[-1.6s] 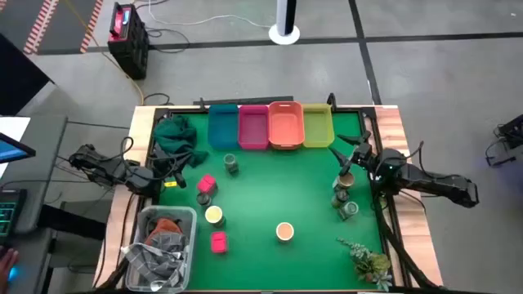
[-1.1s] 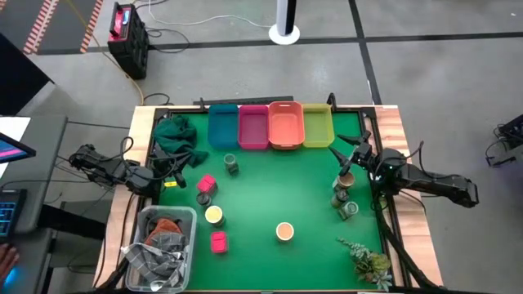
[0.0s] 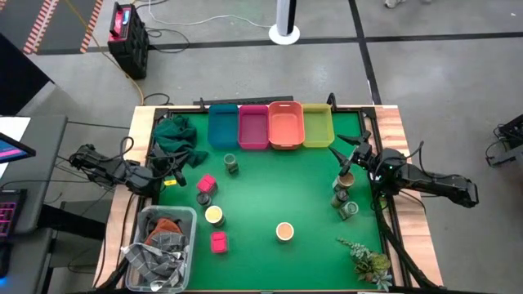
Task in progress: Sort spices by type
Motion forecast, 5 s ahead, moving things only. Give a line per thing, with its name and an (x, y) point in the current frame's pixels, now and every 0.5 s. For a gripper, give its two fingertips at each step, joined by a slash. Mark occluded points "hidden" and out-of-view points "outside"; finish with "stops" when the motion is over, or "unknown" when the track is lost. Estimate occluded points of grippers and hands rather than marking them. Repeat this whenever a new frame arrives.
clear-lidded green spice jar: (231, 164) (231, 164) (231, 164) (231, 164) (231, 164) (231, 164) (231, 164) (231, 164) (229, 155) (226, 139) (223, 114)
robot's left gripper: (191, 151)/(192, 152) (190, 147)/(190, 148) (189, 145)/(189, 144) (195, 134)/(196, 135) (216, 138)/(221, 143) (235, 148)/(240, 154) (234, 148)/(241, 158) (228, 157)/(235, 170) (225, 165)/(230, 173) (223, 136)/(228, 144) (218, 114)/(224, 120)
robot's right gripper: (329, 148)/(337, 136) (329, 148)/(337, 136) (333, 141)/(340, 130) (357, 125)/(348, 124) (337, 144)/(336, 137) (316, 159)/(321, 149) (310, 177)/(315, 164) (307, 178)/(312, 165) (306, 175)/(311, 162) (303, 174)/(309, 161) (298, 173)/(303, 161)

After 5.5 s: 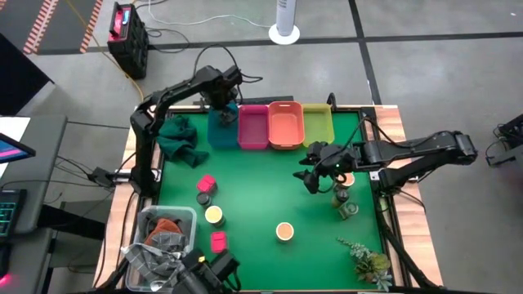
pink square spice container: (208, 185) (208, 185) (208, 185) (208, 185) (208, 185) (209, 184) (210, 183) (230, 153) (251, 122) stops
robot's left gripper: (216, 110)/(224, 120) (222, 100)/(231, 112) (219, 138)/(228, 151) (203, 168)/(215, 179) (201, 172)/(214, 184) (201, 180)/(213, 191) (205, 181)/(212, 187) (233, 148)/(240, 154) (252, 115)/(259, 121) (252, 103)/(255, 113) (252, 106)/(254, 115)
robot's right gripper: (293, 175)/(299, 163) (293, 175)/(299, 163) (299, 169)/(304, 157) (302, 167)/(307, 154) (301, 168)/(306, 154) (301, 168)/(306, 154) (302, 168)/(306, 154) (302, 168)/(306, 153) (302, 171)/(305, 156) (299, 157)/(305, 144) (298, 155)/(304, 143)

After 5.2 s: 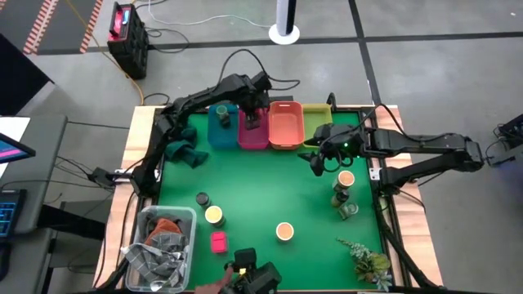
black-lidded spice jar: (204, 201) (204, 201) (204, 201) (204, 201) (204, 201) (204, 201) (204, 201) (204, 201) hidden hidden (225, 155)
robot's left gripper: (251, 109)/(253, 118) (249, 116)/(251, 126) (252, 110)/(254, 122) (244, 111)/(250, 122) (228, 154)/(235, 166) (195, 178)/(208, 183) (189, 191)/(207, 197) (195, 194)/(213, 198) (201, 201)/(215, 205) (208, 195)/(217, 198) (225, 156)/(233, 159)
robot's right gripper: (298, 155)/(304, 143) (298, 154)/(304, 142) (298, 154)/(304, 142) (303, 156)/(309, 144) (309, 158)/(314, 145) (308, 165)/(312, 151) stops

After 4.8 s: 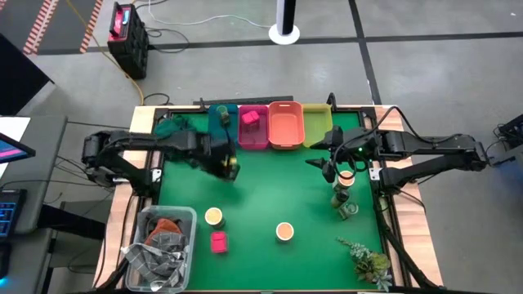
black-lidded spice jar: (224, 171) (232, 137) (261, 123) (278, 125) (282, 128) (279, 132) (278, 125) (278, 116) (276, 120) stops
robot's left gripper: (220, 171)/(228, 174) (231, 140)/(239, 142) (260, 125)/(267, 129) (279, 125)/(285, 129) (279, 125)/(285, 130) (276, 131)/(282, 137) (281, 131)/(286, 137) (275, 114)/(280, 120) (273, 118)/(278, 124) stops
robot's right gripper: (306, 162)/(310, 148) (306, 159)/(312, 146) (309, 158)/(316, 147) (309, 156)/(316, 146) (309, 152)/(317, 142) (307, 150)/(314, 141) (307, 150)/(315, 140) (293, 133)/(300, 120) (281, 134)/(290, 115) (273, 130)/(282, 114) (274, 127)/(281, 113)

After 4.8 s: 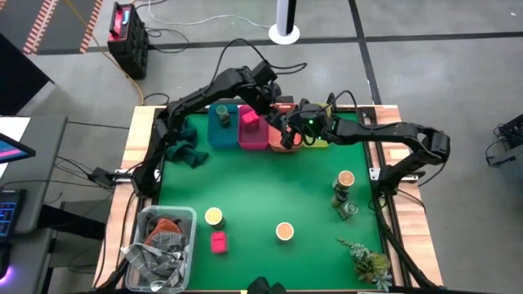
black-lidded spice jar: (279, 121) (282, 119) (285, 116) (290, 112) (302, 101) (316, 95) (333, 99) (322, 102) (305, 96) (295, 95) (293, 97)
robot's left gripper: (275, 118)/(280, 124) (275, 118)/(280, 124) (269, 108)/(278, 116) (260, 89)/(268, 99) (283, 115)/(286, 126) (292, 116)/(294, 127) (299, 128)/(304, 141) (280, 131)/(285, 143) (286, 108)/(293, 122) (294, 105)/(299, 118) (296, 104)/(300, 118)
robot's right gripper: (274, 126)/(282, 112) (275, 126)/(280, 116) (277, 128)/(281, 119) (287, 121)/(292, 113) (292, 109)/(298, 103) (311, 105)/(317, 98) (327, 107)/(333, 100) (326, 110)/(332, 104) (299, 101)/(304, 95) (289, 104)/(293, 97) (290, 103)/(293, 96)

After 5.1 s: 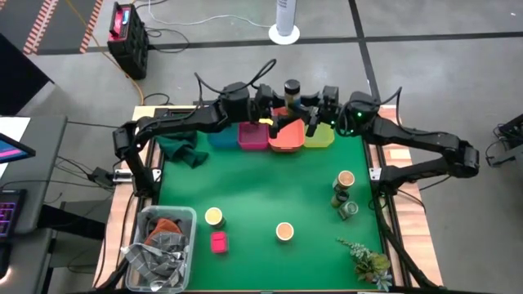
black-lidded spice jar: (293, 97) (292, 99) (291, 102) (290, 110) (289, 113) (289, 113) (289, 112) (287, 115) (287, 118) (288, 123) (288, 123)
robot's left gripper: (296, 103)/(300, 116) (297, 103)/(300, 113) (296, 109)/(298, 117) (293, 117)/(295, 126) (291, 120)/(293, 129) (290, 117)/(292, 129) (269, 102)/(276, 117) (246, 109)/(254, 120) (228, 110)/(237, 119) (220, 111)/(230, 120) (221, 110)/(230, 119)
robot's right gripper: (289, 104)/(293, 97) (288, 108)/(291, 101) (286, 114)/(292, 102) (287, 110)/(294, 97) (288, 109)/(294, 97) (289, 108)/(293, 99) (292, 103)/(298, 95) (281, 108)/(289, 100) (276, 110)/(285, 104) (281, 110)/(290, 106) (283, 116)/(293, 110)

